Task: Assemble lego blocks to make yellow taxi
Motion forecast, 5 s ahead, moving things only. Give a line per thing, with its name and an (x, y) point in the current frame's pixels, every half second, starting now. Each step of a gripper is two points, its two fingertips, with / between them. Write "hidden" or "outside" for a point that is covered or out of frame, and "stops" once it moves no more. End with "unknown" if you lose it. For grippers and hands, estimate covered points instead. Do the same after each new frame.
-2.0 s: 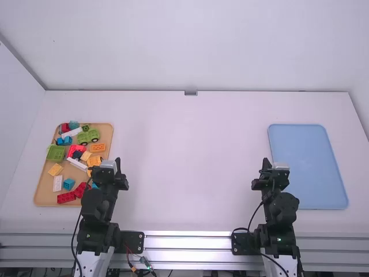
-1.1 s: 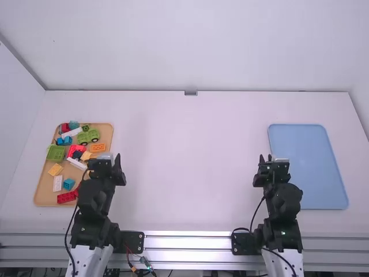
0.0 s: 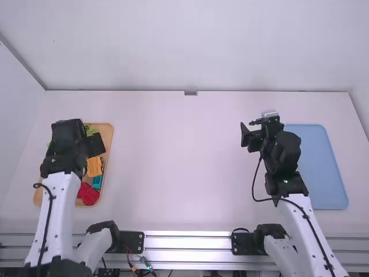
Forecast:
yellow wheeled lego chassis: (95, 166) (95, 166) (95, 166) (95, 166) (95, 166) (95, 166) (95, 166) (95, 166) (95, 166) (96, 165) (106, 158)
robot's left gripper: (74, 148)/(98, 140) (77, 157)/(102, 150) (82, 160)/(104, 154) (80, 164)/(102, 157) (82, 163)/(102, 156) (83, 163)/(102, 157) (85, 164)/(104, 158) (87, 166)/(103, 161) (89, 166)/(104, 161) (90, 165)/(103, 161) (93, 154)/(106, 152)
robot's right gripper: (242, 123)/(266, 118) (232, 116)/(258, 109) (231, 116)/(257, 109) stops

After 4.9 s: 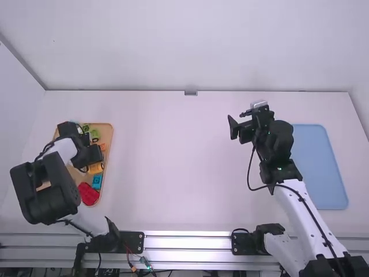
yellow wheeled lego chassis: (96, 163) (136, 148) (177, 158) (186, 168) stops
robot's left gripper: (90, 162)/(102, 158) (139, 142)/(149, 149) (184, 152)/(187, 165) (189, 163)/(190, 175) (189, 160)/(189, 181) (185, 143)/(188, 166) (105, 132)/(129, 132) (67, 152)/(92, 143) (73, 151)/(95, 151) (79, 152)/(96, 154) (81, 150)/(94, 152)
robot's right gripper: (229, 116)/(255, 107) (226, 119)/(250, 109) (239, 127)/(267, 118) (245, 131)/(274, 122) (240, 126)/(267, 117) (240, 126)/(267, 117) (240, 124)/(268, 115) (239, 119)/(265, 112) stops

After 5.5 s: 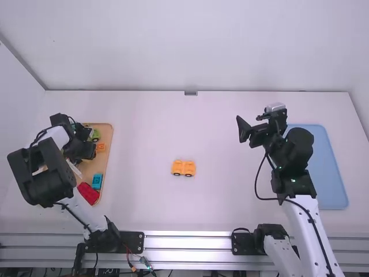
small yellow lego brick: (86, 156) hidden hidden hidden hidden hidden (156, 152) hidden hidden hidden hidden
robot's left gripper: (82, 154)/(95, 156) (83, 158)/(96, 159) (85, 158)/(94, 159) (86, 158)/(93, 159) (86, 158)/(92, 158) (110, 143)/(116, 141) (151, 148)/(156, 144) (154, 159)/(157, 153) (156, 166)/(158, 160) (157, 168)/(158, 162) (157, 172)/(160, 158)

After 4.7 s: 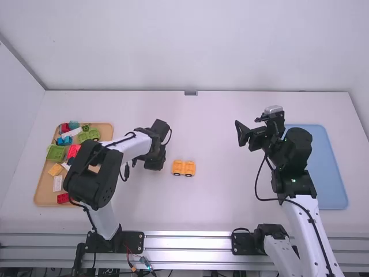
robot's left gripper: (158, 167)/(159, 161) (157, 176)/(162, 155) (154, 161)/(170, 144) (147, 128)/(166, 141) (164, 141)/(161, 162) (159, 147)/(157, 169) (160, 157)/(158, 171) (161, 161)/(160, 168) stops
robot's right gripper: (237, 121)/(262, 114) (236, 121)/(262, 114) (237, 121)/(263, 114) (237, 121)/(263, 114) (236, 121)/(261, 114) (230, 123)/(254, 114) (218, 129)/(241, 117) (214, 130)/(235, 118) (198, 160)/(207, 140) (187, 174)/(190, 153) (183, 174)/(187, 154)

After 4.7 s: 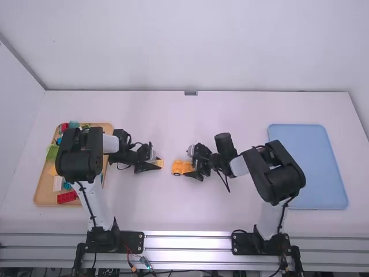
yellow wheeled lego chassis: (183, 168) (183, 167) (183, 165) (183, 165) (183, 165) (183, 165) (183, 165) (182, 164) (178, 165) (176, 165) (175, 166)
small yellow lego brick: (159, 163) (159, 163) (159, 160) (160, 155) (167, 158) (173, 161) (177, 163) (178, 162) (177, 162) (175, 161) (171, 160)
robot's left gripper: (161, 161)/(161, 167) (161, 161)/(161, 167) (161, 159)/(161, 164) (163, 153)/(163, 160) (179, 158)/(178, 164) (179, 160)/(179, 166) (180, 160)/(180, 166) (180, 159)/(180, 165) (179, 160)/(179, 166) (178, 161)/(179, 167) (172, 157)/(173, 163)
robot's right gripper: (184, 173)/(187, 151) (182, 175)/(186, 155) (183, 171)/(186, 158) (183, 172)/(186, 158) (183, 172)/(186, 158) (183, 172)/(186, 158) (183, 172)/(186, 158) (183, 173)/(186, 157) (181, 170)/(183, 159) (179, 175)/(182, 154) (176, 176)/(177, 155)

